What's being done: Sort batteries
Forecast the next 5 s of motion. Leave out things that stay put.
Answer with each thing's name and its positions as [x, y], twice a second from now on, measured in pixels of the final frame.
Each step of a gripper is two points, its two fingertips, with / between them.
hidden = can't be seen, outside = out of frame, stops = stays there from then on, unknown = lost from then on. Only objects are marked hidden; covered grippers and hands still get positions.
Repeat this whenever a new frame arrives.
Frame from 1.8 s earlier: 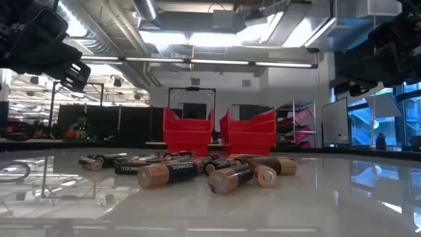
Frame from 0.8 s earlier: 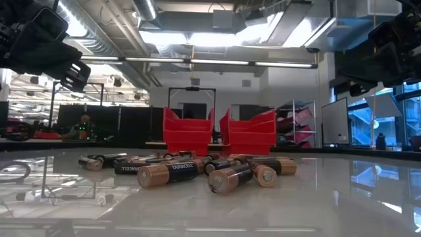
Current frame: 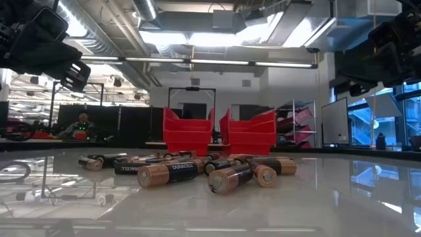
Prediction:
robot's left gripper: [78, 57]/[76, 55] [78, 57]/[76, 55] [78, 57]/[76, 55] [82, 46]/[80, 44] [99, 32]/[98, 29] [110, 19]/[109, 17] [134, 38]/[131, 35] [155, 50]/[145, 40] [179, 77]/[177, 71] [186, 104]/[193, 99] [169, 139]/[178, 137]
robot's right gripper: [340, 74]/[338, 75] [340, 73]/[338, 75] [340, 74]/[338, 75] [340, 74]/[338, 75] [339, 66]/[337, 67] [329, 45]/[328, 46] [289, 41]/[289, 42] [254, 64]/[251, 66] [253, 49]/[244, 58] [262, 39]/[253, 54] [278, 41]/[270, 56]

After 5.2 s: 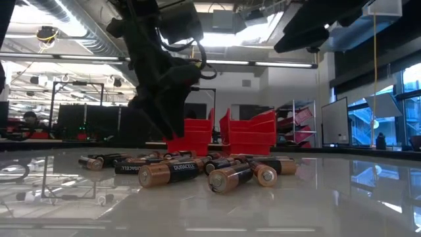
black and copper battery: [183, 154] [183, 154] [183, 154] [183, 154] [182, 154] [183, 154] [190, 139] [196, 103] [193, 82] [194, 77] [194, 75]
robot's left gripper: [171, 139]/[181, 136] [176, 137]/[186, 134] [177, 137]/[189, 133] [181, 136]/[193, 133] [179, 155]/[192, 154] [177, 166]/[182, 167] [185, 155]/[188, 155] [198, 93]/[200, 92] [191, 85]/[192, 84] [193, 84]/[194, 83] [191, 80]/[192, 79]
robot's right gripper: [285, 34]/[276, 49] [284, 35]/[276, 49] [275, 55]/[267, 66] [274, 60]/[268, 70] [275, 61]/[269, 71] [276, 62]/[270, 72] [266, 60]/[263, 68] [265, 62]/[261, 67] [264, 59]/[260, 66] [272, 62]/[270, 65] [283, 32]/[285, 37]

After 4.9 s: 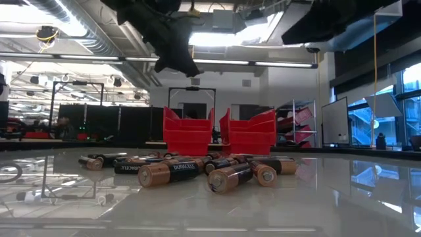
black and copper battery: [195, 72] [193, 85] hidden hidden hidden hidden hidden hidden hidden hidden hidden
robot's left gripper: [194, 76]/[195, 75] [189, 91]/[190, 90] [191, 101]/[196, 97] [188, 76]/[190, 68] [147, 81]/[145, 71] [157, 85]/[153, 79] [150, 91]/[153, 84] [152, 91]/[153, 84] [153, 93]/[160, 85] [145, 104]/[156, 96] [119, 107]/[132, 101]
robot's right gripper: [282, 37]/[284, 41] [282, 32]/[284, 38] [280, 31]/[281, 37] [281, 34]/[282, 39] [279, 31]/[281, 37] [282, 24]/[280, 34] [282, 24]/[280, 34] [281, 26]/[280, 34] [287, 47]/[285, 54] [293, 67]/[287, 75] [294, 68]/[287, 77]

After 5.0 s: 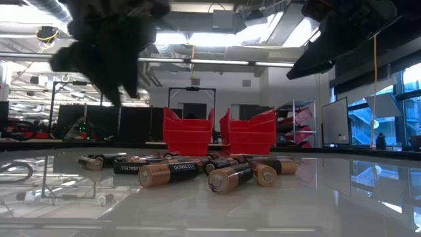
black and copper battery: [113, 159] [113, 159] [113, 159] [112, 159] [112, 159] [116, 148] [150, 96] [181, 72] [190, 81] hidden hidden
robot's left gripper: [119, 107]/[132, 101] [108, 133]/[120, 129] [104, 151]/[116, 149] [99, 158]/[111, 157] [100, 170]/[111, 171] [103, 164]/[106, 165] [152, 86]/[155, 84] [187, 76]/[189, 75] [191, 81]/[193, 80] [189, 97]/[195, 94] [180, 89]/[185, 84]
robot's right gripper: [294, 68]/[287, 77] [286, 58]/[280, 67] [284, 60]/[279, 68] [284, 60]/[279, 68] [284, 59]/[279, 67] [284, 60]/[279, 68] [284, 60]/[279, 68] [285, 60]/[279, 67] [297, 80]/[291, 84] [291, 76]/[288, 81] [285, 67]/[283, 74]

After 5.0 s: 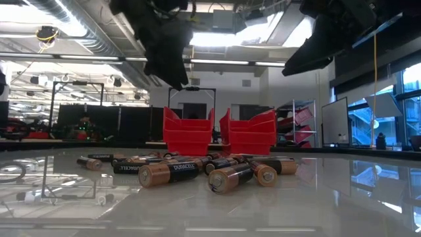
black and copper battery: [106, 158] [106, 158] [106, 158] [106, 158] [106, 158] [106, 158] [106, 158] [98, 158] [89, 157] [85, 157] [82, 157]
black and copper battery: [149, 156] [149, 156] [149, 156] [149, 156] [149, 156] [149, 156] [149, 156] [135, 156] [117, 157] stops
robot's left gripper: [180, 89]/[185, 84] [178, 106]/[187, 97] [159, 125]/[167, 119] [162, 100]/[170, 94] [165, 129]/[173, 128] [171, 136]/[181, 134] [170, 144]/[180, 143] [166, 164]/[174, 164] [171, 163]/[173, 163] [193, 114]/[195, 113] [191, 85]/[193, 85]
robot's right gripper: [285, 67]/[283, 74] [288, 81]/[285, 87] [286, 90]/[284, 95] stops

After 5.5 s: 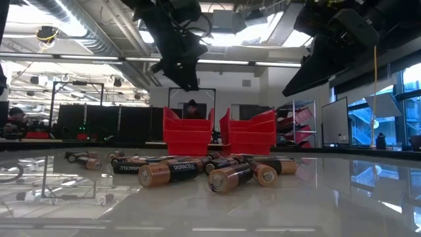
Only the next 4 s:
black and copper battery: [78, 157] [67, 157] [64, 157] stops
black and copper battery: [116, 156] [116, 156] [116, 156] [116, 156] [116, 156] [116, 156] [116, 156] [113, 156] [106, 157]
robot's left gripper: [188, 90]/[196, 89] [135, 101]/[139, 102] [118, 116]/[121, 116] [113, 125]/[125, 124] [110, 125]/[125, 121] [121, 122]/[136, 116] [112, 131]/[128, 128] [106, 151]/[122, 151] [106, 162]/[115, 163]
robot's right gripper: [287, 90]/[283, 94] [288, 92]/[285, 96] [288, 91]/[284, 95] [287, 91]/[285, 96] [281, 75]/[274, 83] [310, 120]/[281, 113] [310, 127]/[280, 120] [299, 128]/[271, 120] [299, 128]/[271, 120]

